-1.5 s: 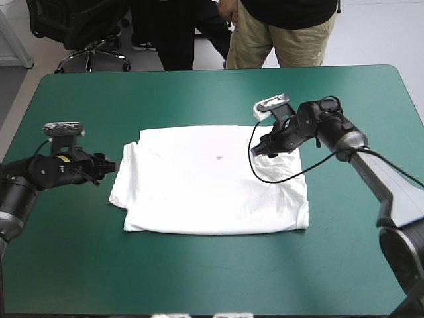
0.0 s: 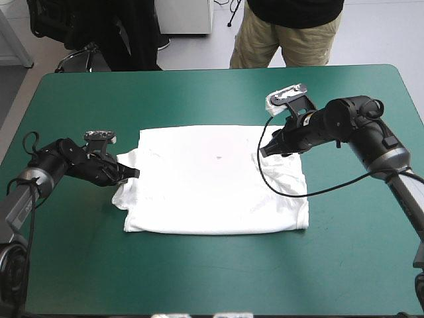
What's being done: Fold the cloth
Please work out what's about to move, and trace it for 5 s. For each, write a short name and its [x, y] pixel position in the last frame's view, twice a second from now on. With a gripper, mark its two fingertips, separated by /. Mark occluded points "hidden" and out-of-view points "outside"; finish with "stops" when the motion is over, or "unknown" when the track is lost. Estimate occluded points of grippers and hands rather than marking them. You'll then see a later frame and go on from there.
white cloth: [215, 180] [216, 180] [217, 180] [218, 180] [218, 180] [218, 180] [218, 180] [218, 180] [217, 184] [215, 180] [214, 165]
left gripper: [139, 174]/[135, 172] [153, 174]/[151, 168] [166, 173]/[167, 165] [173, 180]/[175, 169] [161, 208]/[156, 197] [153, 228]/[144, 218] [156, 226]/[150, 220] [158, 225]/[154, 221] [151, 230]/[147, 227] [146, 213]/[143, 209] [154, 165]/[150, 162]
right gripper: [261, 152]/[280, 154] [266, 152]/[281, 147] [272, 152]/[283, 141] [277, 161]/[286, 145] [286, 197]/[298, 181] [291, 224]/[307, 209] [291, 228]/[306, 213] [286, 231]/[297, 221] [287, 236]/[292, 232] [291, 218]/[296, 214] [282, 166]/[287, 163]

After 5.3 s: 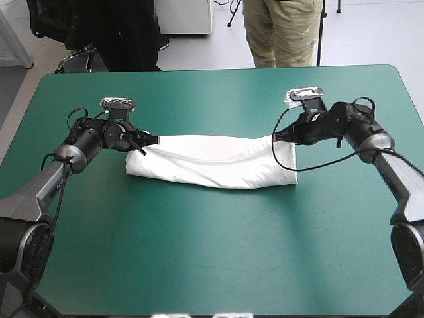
white cloth: [214, 161] [214, 157] [213, 157] [213, 157] [213, 157] [213, 157] [214, 156] [206, 154] [187, 154] [168, 158] [169, 161]
left gripper: [159, 141]/[155, 138] [161, 135]/[157, 131] [156, 121]/[148, 112] [197, 142]/[193, 137] [216, 154]/[213, 151] [217, 156]/[215, 154] [218, 156]/[215, 153] [192, 138]/[187, 129] [144, 119]/[136, 98] [112, 132]/[103, 101] [112, 134]/[103, 104]
right gripper: [274, 136]/[279, 134] [274, 130]/[279, 127] [298, 116]/[311, 106] [301, 124]/[313, 117] [295, 140]/[298, 130] [287, 153]/[286, 140] [283, 149]/[283, 138] [256, 132]/[258, 127] [193, 139]/[196, 136] [128, 168]/[131, 163] [158, 139]/[164, 125]

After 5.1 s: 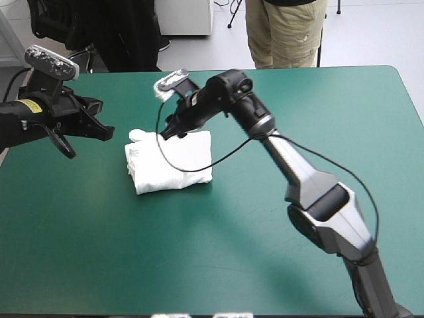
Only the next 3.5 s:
white cloth: [169, 161] [169, 161] [169, 161] [189, 159] [282, 157] [351, 159] [364, 163] [364, 166]
right gripper: [162, 136]/[168, 120] [192, 140]/[198, 127] [202, 150]/[206, 137] [218, 147]/[220, 140] [303, 142]/[306, 139] [368, 145]/[371, 142] [364, 160]/[370, 137] [342, 181]/[352, 125]

